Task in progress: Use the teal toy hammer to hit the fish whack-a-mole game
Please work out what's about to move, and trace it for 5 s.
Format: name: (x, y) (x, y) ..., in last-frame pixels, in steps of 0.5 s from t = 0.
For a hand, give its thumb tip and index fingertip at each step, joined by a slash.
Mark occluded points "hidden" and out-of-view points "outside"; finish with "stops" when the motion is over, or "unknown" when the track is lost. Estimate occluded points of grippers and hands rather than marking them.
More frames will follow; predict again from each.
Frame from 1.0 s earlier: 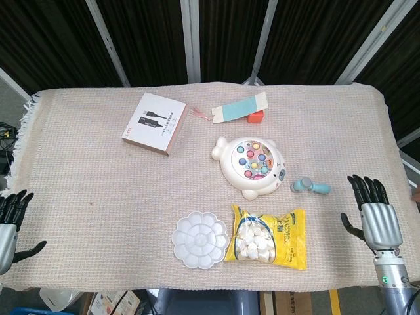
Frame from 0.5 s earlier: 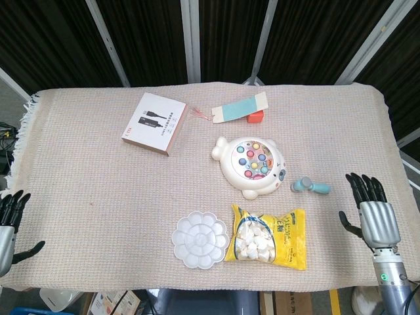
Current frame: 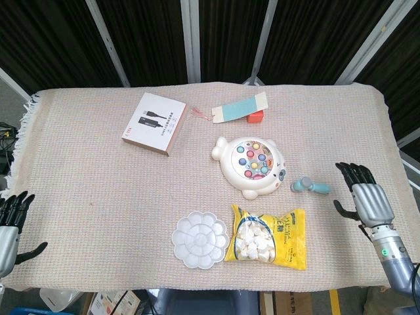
teal toy hammer: (310, 186) (310, 186) (310, 186) (310, 186) (310, 186) (310, 186) (310, 186) (309, 187) (306, 186) (297, 181) (274, 169)
left robot hand: (47, 243)/(34, 195) (52, 243)/(41, 196) (52, 243)/(41, 194) (52, 242)/(43, 193) (53, 240)/(44, 192) (54, 240)/(46, 192) (54, 240)/(46, 192) (54, 240)/(46, 192) (54, 239)/(45, 192) (56, 239)/(49, 192) (58, 238)/(51, 191)
right robot hand: (335, 201)/(336, 164) (330, 191)/(327, 167) (324, 192)/(321, 172) (320, 192)/(318, 175) (312, 192)/(310, 176) (304, 191)/(302, 177) (304, 191)/(303, 178) (304, 190)/(304, 180) (303, 190)/(304, 180) (294, 185)/(293, 175) (272, 173)/(269, 161)

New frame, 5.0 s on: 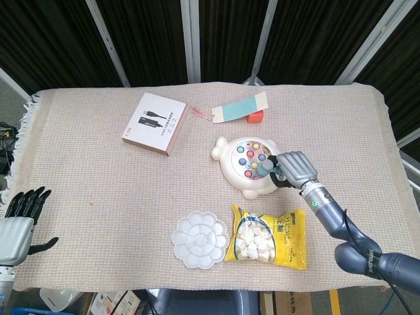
teal toy hammer: (274, 169) (272, 164) (272, 166) (274, 165) (273, 167) (289, 170) (306, 177) (314, 180) (318, 183) (319, 187) (319, 187)
left robot hand: (58, 238)/(51, 191) (58, 238)/(51, 191) (58, 239)/(51, 192) (59, 238)/(52, 190) (58, 238)/(51, 191) (55, 240)/(48, 192) (52, 242)/(42, 194) stops
right robot hand: (272, 173)/(269, 161) (271, 168)/(268, 156) (271, 169)/(268, 158) (273, 168)/(269, 156) (272, 170)/(268, 158) (287, 173)/(284, 161) (304, 181)/(302, 170) (312, 183)/(310, 172) (316, 187)/(314, 175) (316, 191)/(312, 178) (316, 193)/(310, 162)

